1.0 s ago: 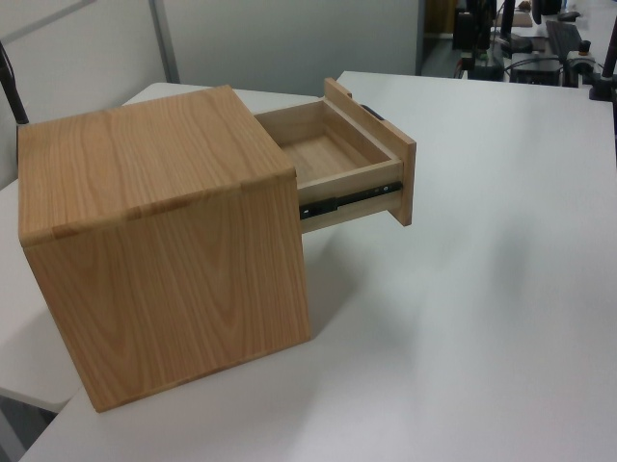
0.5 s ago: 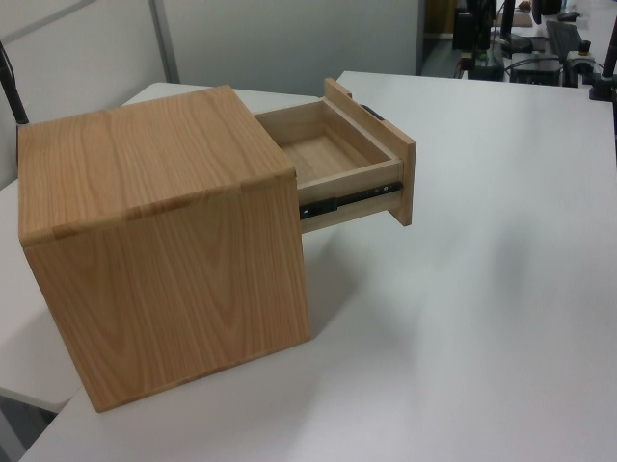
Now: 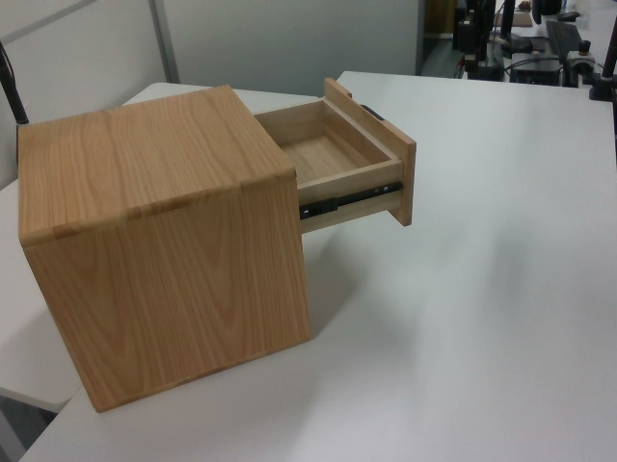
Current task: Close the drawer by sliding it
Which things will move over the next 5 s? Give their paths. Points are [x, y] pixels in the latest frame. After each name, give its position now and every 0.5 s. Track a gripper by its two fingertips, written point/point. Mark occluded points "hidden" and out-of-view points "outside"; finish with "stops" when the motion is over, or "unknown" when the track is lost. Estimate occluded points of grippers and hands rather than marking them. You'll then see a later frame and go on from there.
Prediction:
wooden drawer with black handle: [320, 158] [320, 158] [320, 158] [315, 159] [279, 167] [235, 178] [219, 182] [211, 184] stops
gripper: [480, 60]/[471, 71] [475, 69]/[474, 70] [444, 112]/[444, 113] [399, 157]/[399, 158] [352, 164]/[353, 165] [305, 172]/[305, 173] [286, 161]/[286, 161] [279, 158]/[279, 158] [298, 166]/[298, 167] [389, 130]/[389, 130] [469, 58]/[468, 59]

